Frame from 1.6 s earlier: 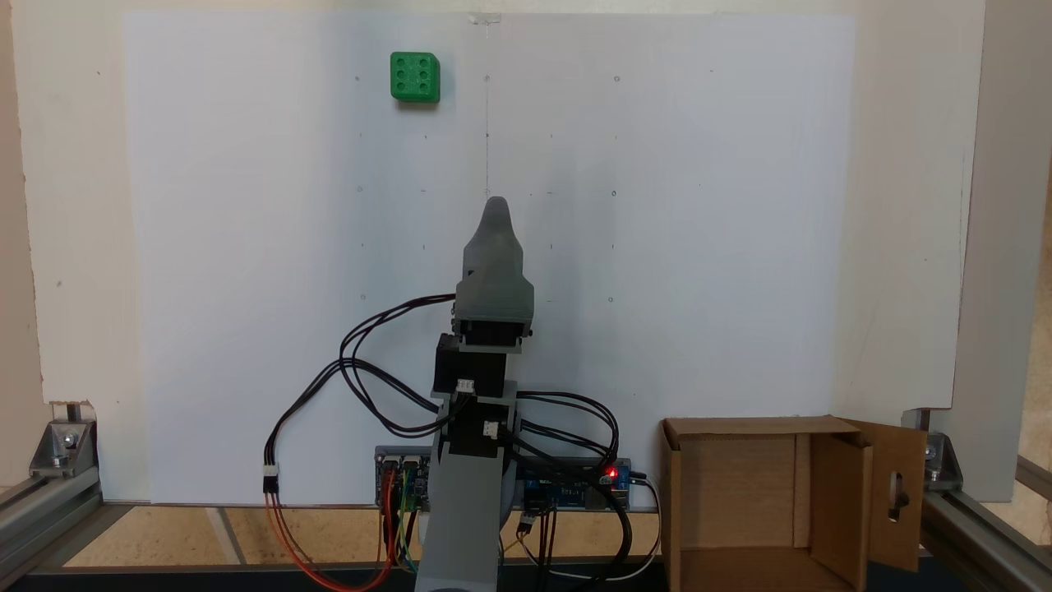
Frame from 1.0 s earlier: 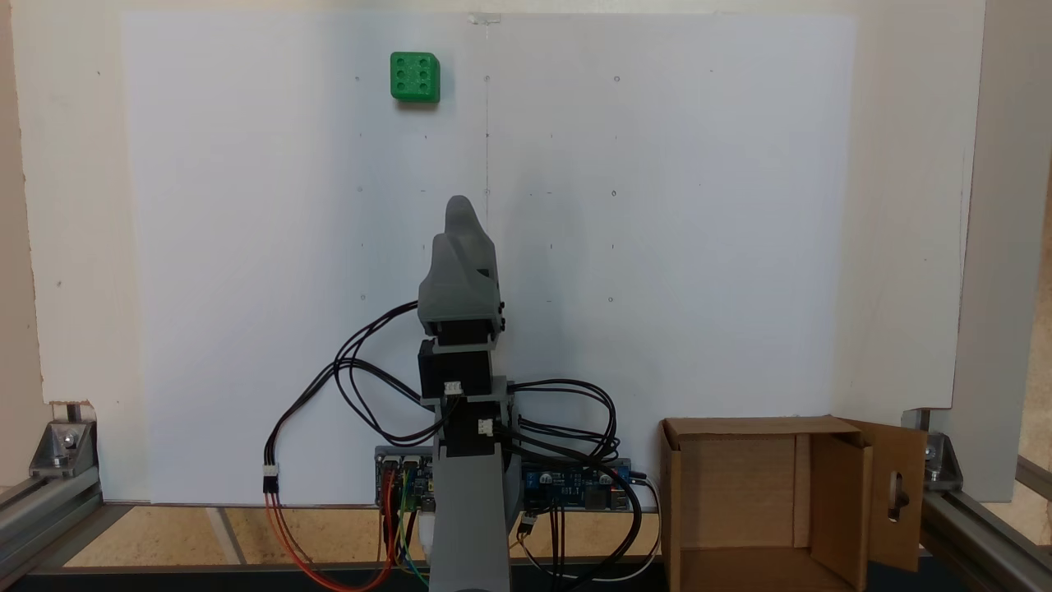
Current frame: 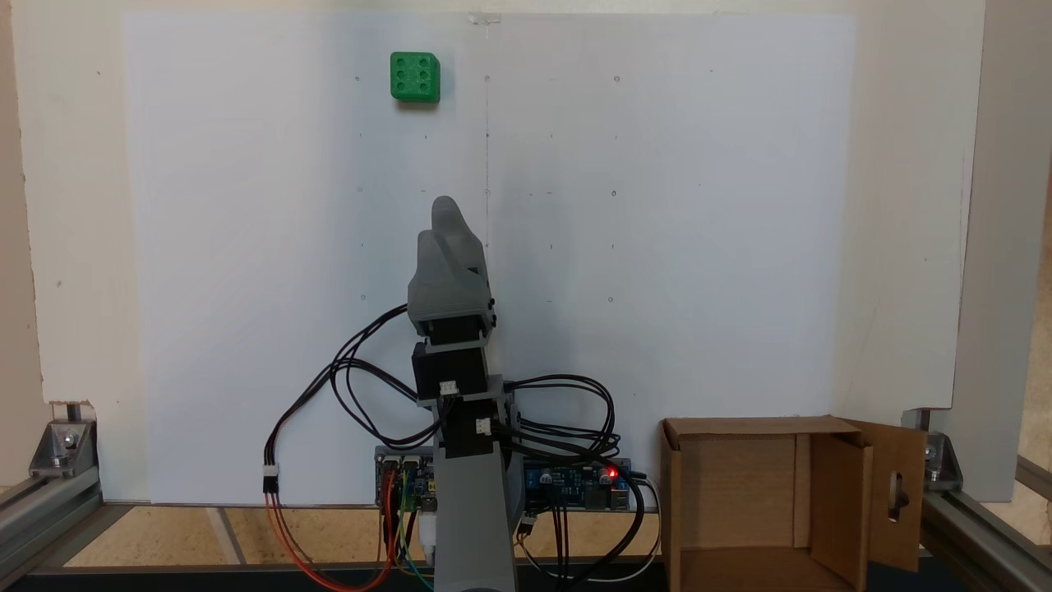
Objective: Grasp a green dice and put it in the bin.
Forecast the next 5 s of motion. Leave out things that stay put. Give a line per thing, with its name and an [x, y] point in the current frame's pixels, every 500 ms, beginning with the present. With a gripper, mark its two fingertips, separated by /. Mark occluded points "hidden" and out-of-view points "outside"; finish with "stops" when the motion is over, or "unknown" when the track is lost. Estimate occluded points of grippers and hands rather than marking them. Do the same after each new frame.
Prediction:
gripper: [427, 245]/[439, 223] [433, 166]/[447, 168] [386, 132]/[403, 170] [373, 81]/[380, 163] [368, 27]/[372, 117] [379, 7]/[379, 94] [389, 13]/[387, 94] [402, 25]/[398, 100] [414, 23]/[408, 98] [421, 35]/[414, 106] [418, 16]/[412, 87]

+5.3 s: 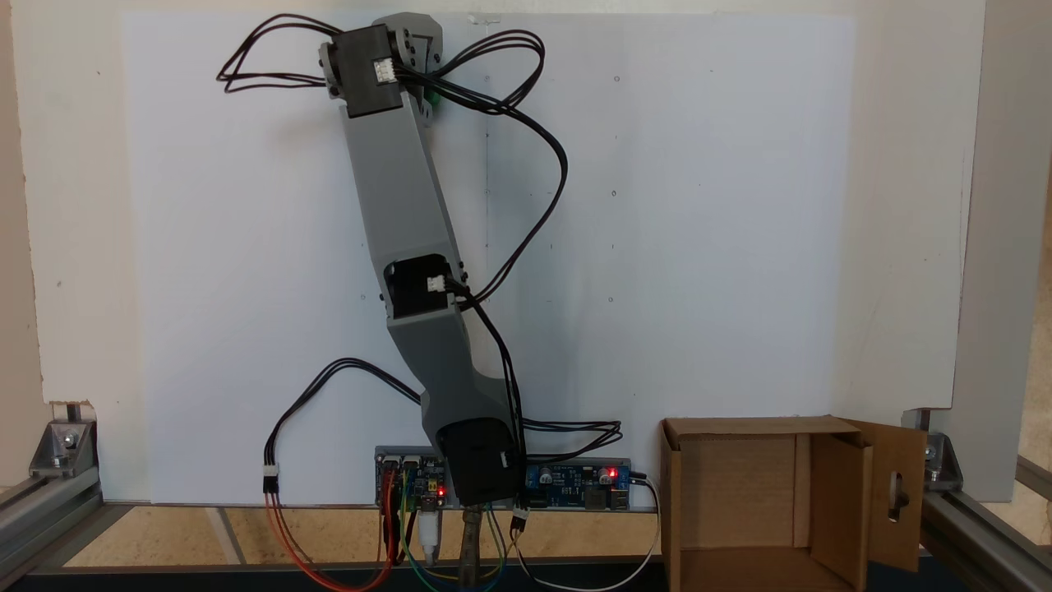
green dice: [416, 82] [416, 82] [416, 82] [418, 82] [422, 84] [429, 95] hidden hidden [748, 417] [775, 490] [772, 472]
gripper: [418, 14]/[413, 85] [419, 17]/[413, 85] [421, 20]/[414, 85] [419, 28]/[414, 80] [428, 30]/[422, 79] [429, 56]/[424, 90] [396, 71]/[392, 111] [661, 193]/[635, 221] [840, 474]/[799, 480] [822, 505]/[780, 512] [964, 512]/[878, 508]

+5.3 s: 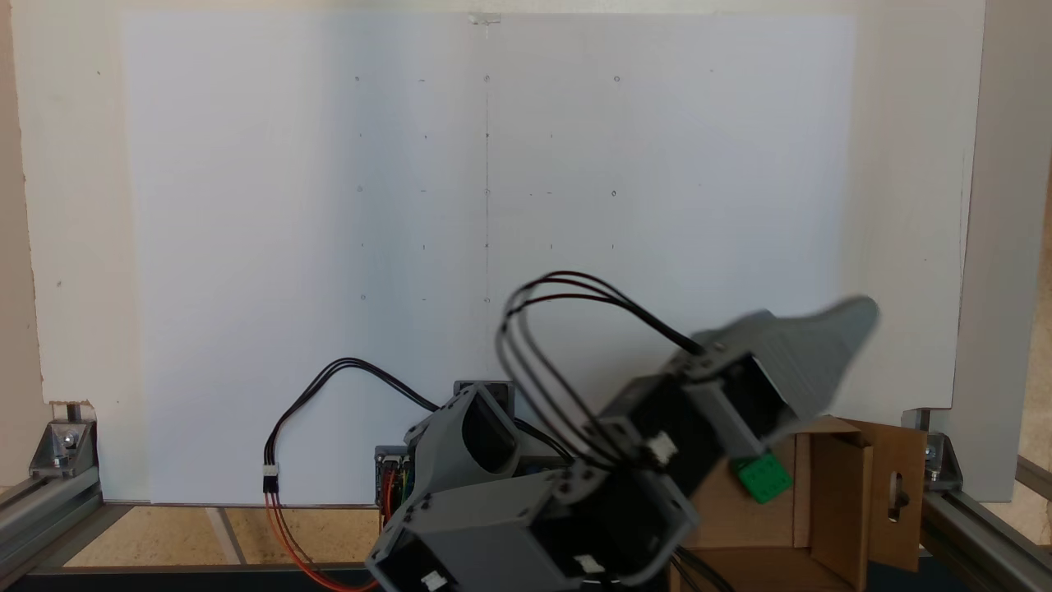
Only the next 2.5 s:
gripper: [902, 298]/[809, 312] [432, 131]/[443, 189] [482, 147]/[483, 183] [483, 173]/[484, 187] [478, 234]/[481, 217] [473, 279]/[477, 237]

